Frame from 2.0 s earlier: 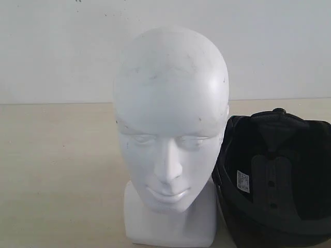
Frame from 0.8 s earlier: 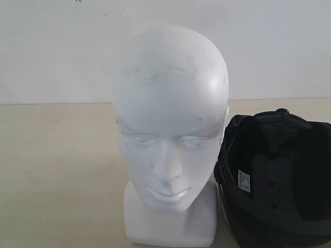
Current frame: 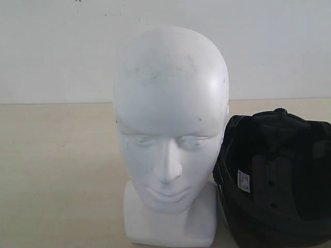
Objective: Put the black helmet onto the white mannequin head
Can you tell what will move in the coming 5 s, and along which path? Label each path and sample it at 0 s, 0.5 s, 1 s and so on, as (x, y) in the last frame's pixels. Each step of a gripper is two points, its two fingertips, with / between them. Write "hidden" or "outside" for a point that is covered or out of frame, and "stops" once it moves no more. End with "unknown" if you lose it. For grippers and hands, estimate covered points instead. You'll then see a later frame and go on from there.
black helmet with tinted visor: (278, 181) (284, 182) (287, 182) (286, 182) (283, 182) (282, 182) (284, 181) (301, 170) (325, 138) (317, 82) (318, 40)
right gripper: outside outside outside outside (310, 196)/(313, 226) (280, 204)/(283, 228) (254, 189)/(246, 209) (268, 173)/(259, 191) (318, 150)/(310, 171) outside outside

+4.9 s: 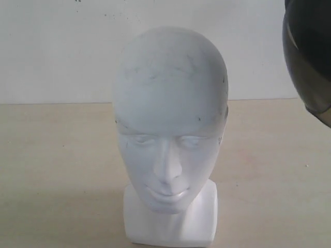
black helmet with tinted visor: (318, 47) (317, 16) hidden hidden hidden hidden hidden hidden (256, 3) (310, 13) (327, 36)

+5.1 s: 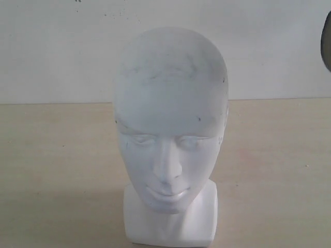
black helmet with tinted visor: (328, 41) (313, 41) (269, 5) (192, 20) (116, 35) (61, 47) (95, 51) (124, 57) (133, 66) stops
right gripper: outside outside outside outside outside (116, 10)/(124, 29) (168, 7)/(176, 32) (214, 6)/(222, 37) (232, 7)/(243, 51) stops

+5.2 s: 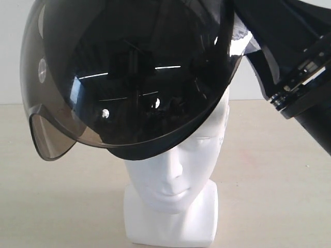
right gripper: (231, 6)/(243, 50) (231, 6)/(243, 50) (231, 6)/(243, 50) (231, 6)/(243, 50) (231, 6)/(243, 50) (231, 6)/(243, 50) (231, 6)/(243, 50) (231, 6)/(243, 49) (232, 5)/(243, 48) (233, 5)/(244, 47) (250, 5)/(251, 33)

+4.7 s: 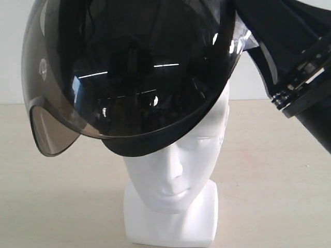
black helmet with tinted visor: (132, 62) (136, 60) (142, 75) (142, 75) (142, 75) (142, 75) (142, 75) (142, 75) (142, 75) (143, 75) (148, 75)
right gripper: (233, 5)/(245, 47) (261, 4)/(256, 23) (295, 2)/(285, 9) outside outside outside outside (241, 7)/(240, 47) (239, 17)/(245, 50) (238, 24)/(246, 70) (251, 36)/(252, 87)

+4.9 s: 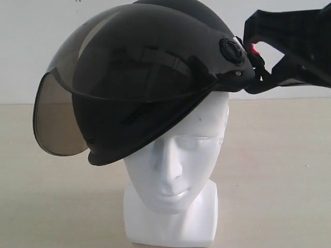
black helmet with tinted visor: (147, 75) (148, 75) (149, 75) (148, 75) (149, 75) (153, 76) (156, 76) (160, 76) (164, 76) (166, 76) (167, 76)
right gripper: (246, 39)/(248, 90) (269, 23)/(268, 72) (293, 6)/(287, 53) (257, 26)/(265, 72) (230, 45)/(247, 90) (238, 61)/(253, 104) (251, 63)/(257, 109) (262, 72)/(258, 119) (266, 87)/(258, 127) (266, 95)/(259, 130) (267, 93)/(261, 129)
left gripper: outside outside outside outside outside outside outside (1, 6)/(1, 26) (17, 5)/(16, 25) (43, 4)/(42, 25) (62, 10)/(61, 32)

